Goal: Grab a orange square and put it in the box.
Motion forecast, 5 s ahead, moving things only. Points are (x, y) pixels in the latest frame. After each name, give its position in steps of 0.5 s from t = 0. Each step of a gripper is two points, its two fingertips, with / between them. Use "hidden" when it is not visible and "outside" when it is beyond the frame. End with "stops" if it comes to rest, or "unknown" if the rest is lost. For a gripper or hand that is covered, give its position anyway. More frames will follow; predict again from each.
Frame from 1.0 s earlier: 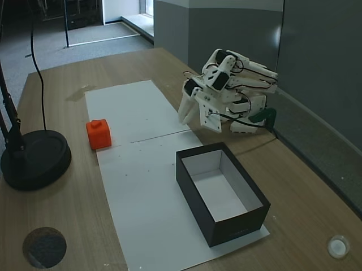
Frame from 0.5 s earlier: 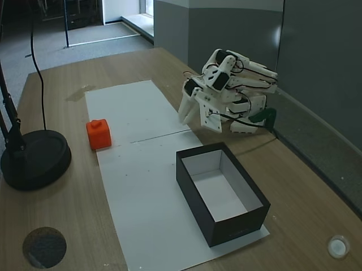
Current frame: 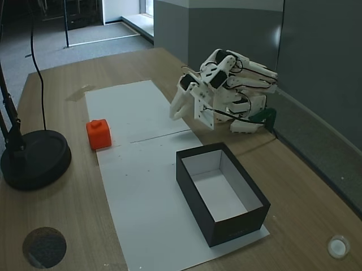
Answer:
orange cube: (99, 134) (99, 134) (99, 134) (99, 134) (99, 134) (99, 134) (99, 116) (128, 77) (225, 92) (234, 138) (235, 160)
white robot gripper: (171, 117)/(174, 120) (145, 56)/(145, 60) (150, 5)/(144, 32) (99, 50)/(117, 76) (85, 116)/(111, 120) (80, 126)/(107, 133) (86, 111)/(111, 115) (120, 73)/(140, 75) (226, 91)/(228, 88) (237, 140)/(235, 132) (238, 163)/(236, 154)

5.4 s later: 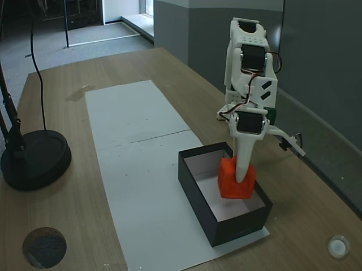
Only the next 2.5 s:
orange cube: (236, 178) (233, 189) (230, 199) stops
white robot gripper: (239, 182)/(237, 171) (221, 154)/(222, 145) (203, 126)/(206, 119) (181, 25)/(181, 29) (178, 43)/(178, 48) (163, 85)/(166, 89)

